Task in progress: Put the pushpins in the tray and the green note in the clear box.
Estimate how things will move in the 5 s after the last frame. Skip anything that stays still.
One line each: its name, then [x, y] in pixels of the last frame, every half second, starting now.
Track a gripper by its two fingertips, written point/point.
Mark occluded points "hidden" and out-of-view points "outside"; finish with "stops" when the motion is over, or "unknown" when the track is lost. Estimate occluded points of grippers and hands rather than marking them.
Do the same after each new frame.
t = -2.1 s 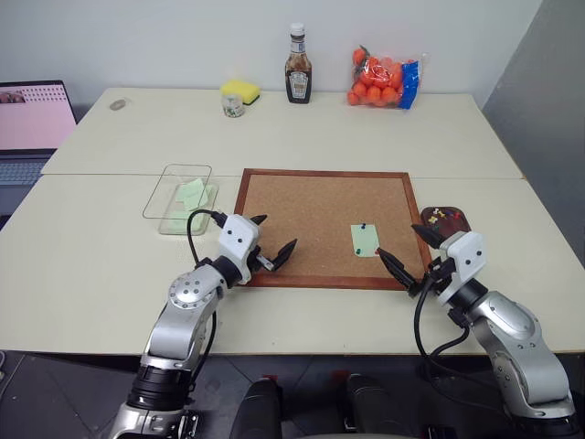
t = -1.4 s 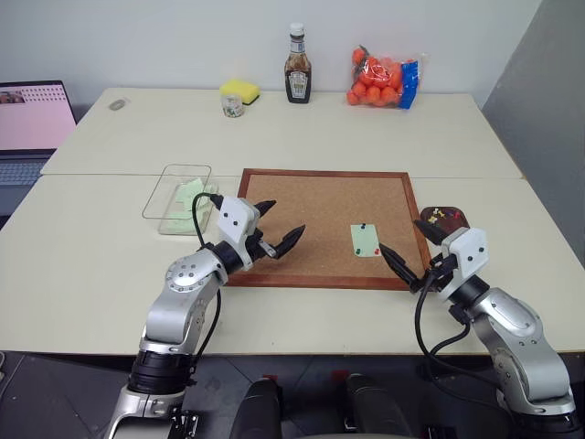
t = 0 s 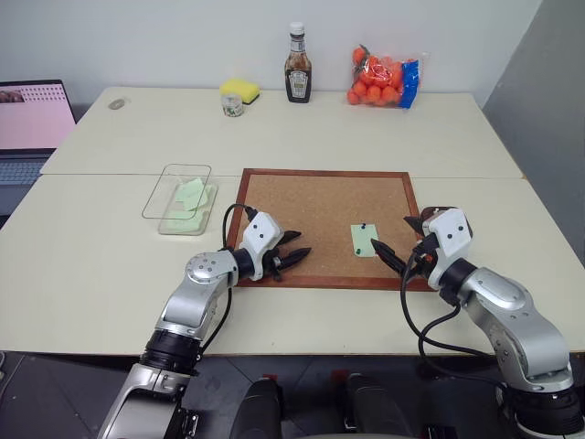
blue pushpin: [363, 226] [363, 226] [363, 226] [363, 226] [362, 223] [381, 220] [414, 217] [447, 215] stops
left gripper: [301, 233]/[311, 248] [305, 242]/[307, 247] [306, 243]/[307, 246] [307, 243]/[307, 246] [306, 243]/[307, 245] [306, 244]/[307, 247] [307, 247]/[308, 249] [308, 250]/[309, 252] [304, 244]/[305, 247] [307, 240]/[308, 243] [318, 246]/[319, 249]
right gripper: [371, 239]/[404, 218] [354, 228]/[386, 211] [355, 225]/[377, 216] [360, 226]/[368, 221] [360, 222]/[364, 219] [379, 219]/[382, 217] [412, 218]/[415, 215] [445, 216]/[448, 213] [446, 216]/[449, 213] [431, 223]/[452, 209] [390, 240]/[414, 226]

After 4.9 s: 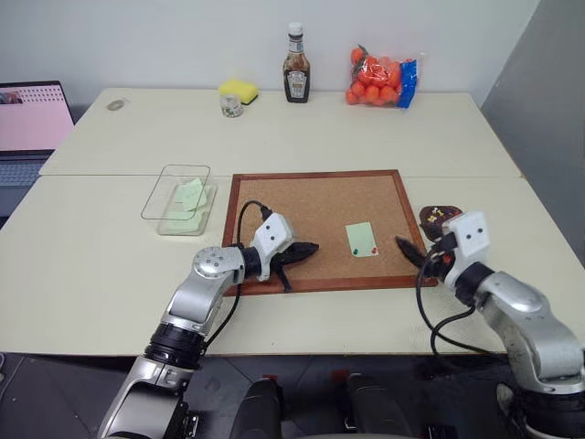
red pushpin: [374, 251] [374, 251] [374, 251] [376, 244] [378, 235] [410, 222] [446, 216] stops
right gripper: [396, 238]/[420, 224] [368, 251]/[389, 236] [367, 252]/[385, 240] [372, 244]/[381, 237] [376, 235]/[381, 231] [409, 222]/[411, 219] [443, 217]/[449, 212] [439, 219]/[455, 208] [437, 221]/[460, 208] [372, 246]/[397, 231] [346, 254]/[368, 238]

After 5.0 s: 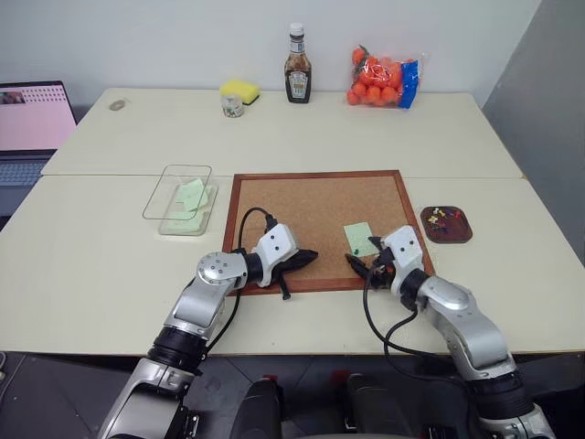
green pushpin: [356, 252] [356, 252] [356, 230] [358, 218] [358, 217] [357, 216] [353, 215] [351, 211] [390, 213] [428, 214] [452, 217]
green paper note: [361, 240] [361, 240] [361, 227] [364, 210] [363, 211] [360, 211] [355, 212] [349, 212] [343, 211] [338, 211] [338, 203]
left gripper: [317, 252]/[318, 255] [317, 252]/[318, 255] [316, 252]/[317, 254] [317, 228]/[322, 242] [318, 198]/[329, 228] [328, 182]/[340, 219] [342, 197]/[346, 217] [352, 210]/[351, 216] [345, 209]/[345, 214] [339, 208]/[339, 212] [337, 201]/[337, 205]
right gripper: [346, 254]/[368, 238] [352, 252]/[358, 246] [354, 229]/[357, 226] [355, 217]/[359, 214] [355, 217]/[359, 214] [353, 216]/[357, 212] [350, 214]/[353, 211] [348, 210]/[351, 207] [387, 212]/[390, 208] [426, 214]/[429, 210] [449, 218]/[453, 214]

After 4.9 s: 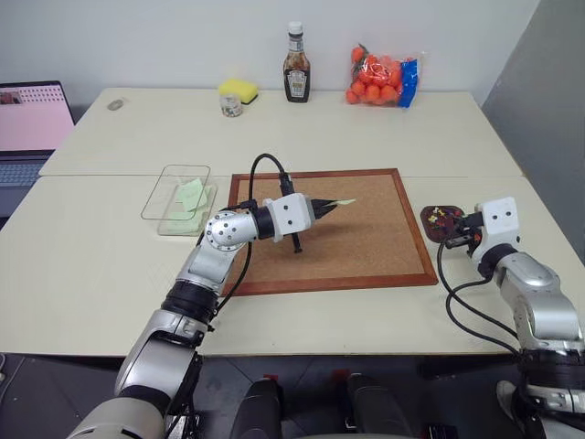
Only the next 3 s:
green pushpin: [451, 217] [458, 222] hidden [463, 223] stops
green paper note: [338, 203] [337, 203] [327, 193] [231, 160] [162, 168] [173, 198] hidden
left gripper: [337, 201]/[337, 205] [336, 201]/[336, 205] [324, 192]/[325, 196] [229, 163]/[233, 166] [163, 173]/[166, 175] [132, 171]/[175, 171] [206, 182]/[245, 192]
right gripper: [449, 218]/[452, 214] [448, 222]/[464, 212] [438, 214]/[464, 199] [318, 230]/[337, 198] [263, 221]/[281, 189] [259, 219]/[277, 187] [324, 206]/[351, 184]

